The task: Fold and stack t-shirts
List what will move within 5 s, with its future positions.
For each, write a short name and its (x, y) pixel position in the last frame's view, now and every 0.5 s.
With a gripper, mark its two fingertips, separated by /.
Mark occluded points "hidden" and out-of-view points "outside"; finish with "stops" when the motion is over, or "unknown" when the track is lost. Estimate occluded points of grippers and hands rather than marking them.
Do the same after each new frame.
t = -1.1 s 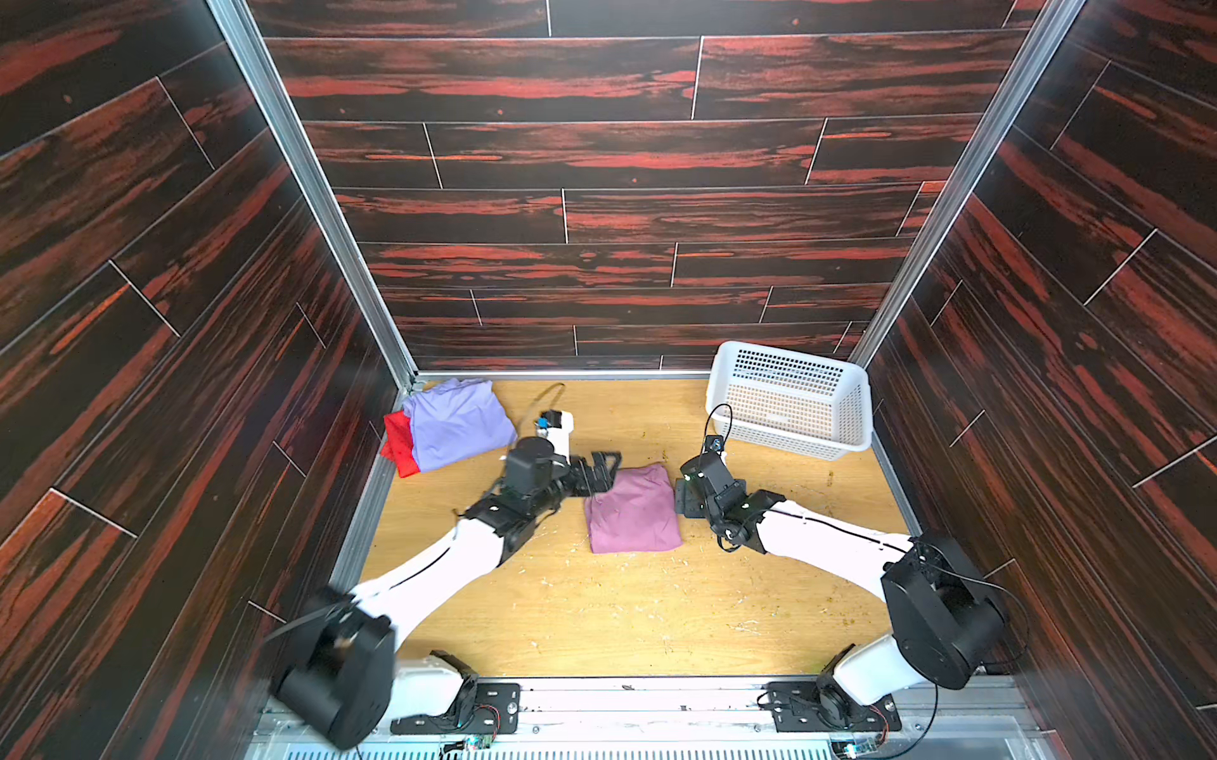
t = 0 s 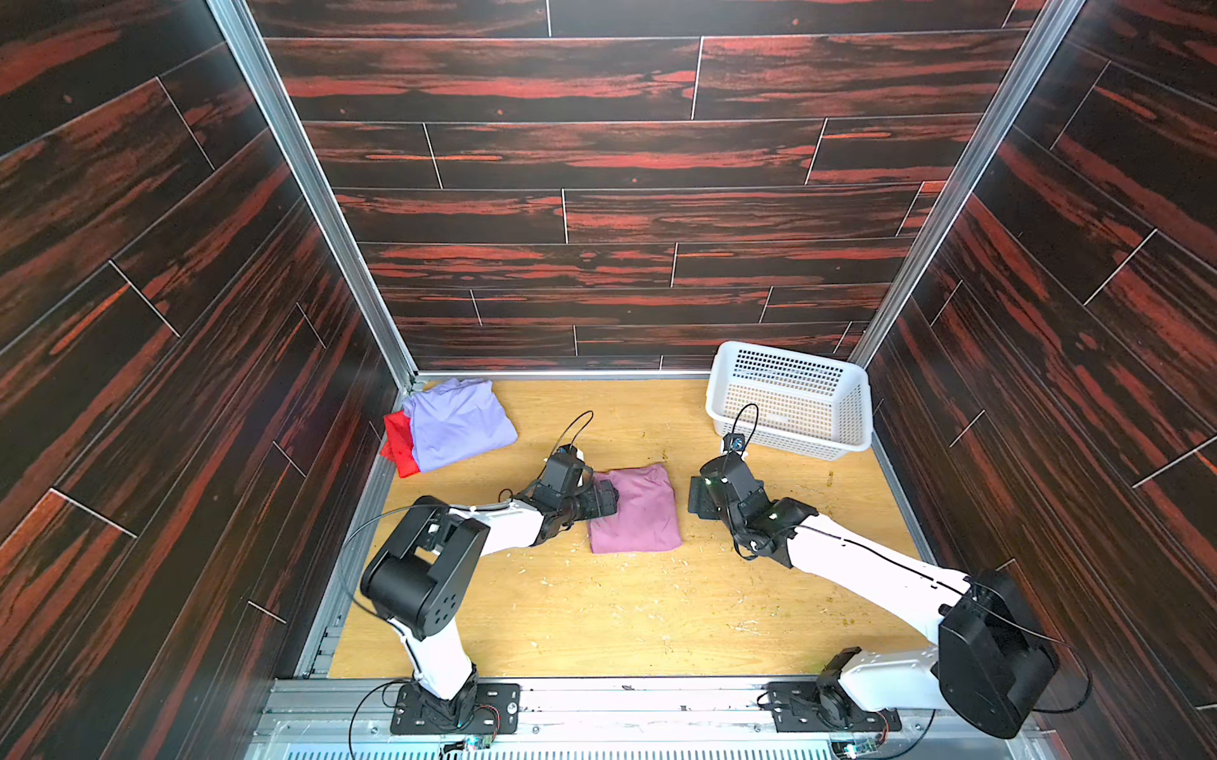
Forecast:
folded pink t-shirt: (633, 509) (638, 511) (613, 475) (569, 445) (521, 419) (479, 401) (464, 414) (454, 422) stops
robot's left gripper: (579, 502)/(617, 495) (613, 493)/(614, 492) (595, 462)/(597, 461) (540, 387)/(542, 386) (489, 361)/(491, 360) (447, 381)/(449, 380) (420, 403)/(422, 401) (391, 442)/(421, 414) (386, 401)/(423, 381) (425, 485)/(466, 468) (442, 483)/(485, 472)
robot's right gripper: (695, 484)/(736, 482) (700, 484)/(741, 483) (700, 483)/(741, 482) (693, 480)/(733, 479) (678, 478)/(717, 475) (668, 477)/(705, 473) (663, 474)/(700, 470) (664, 478)/(702, 473) (692, 435)/(735, 432) (738, 479)/(780, 481) (800, 477)/(843, 490)

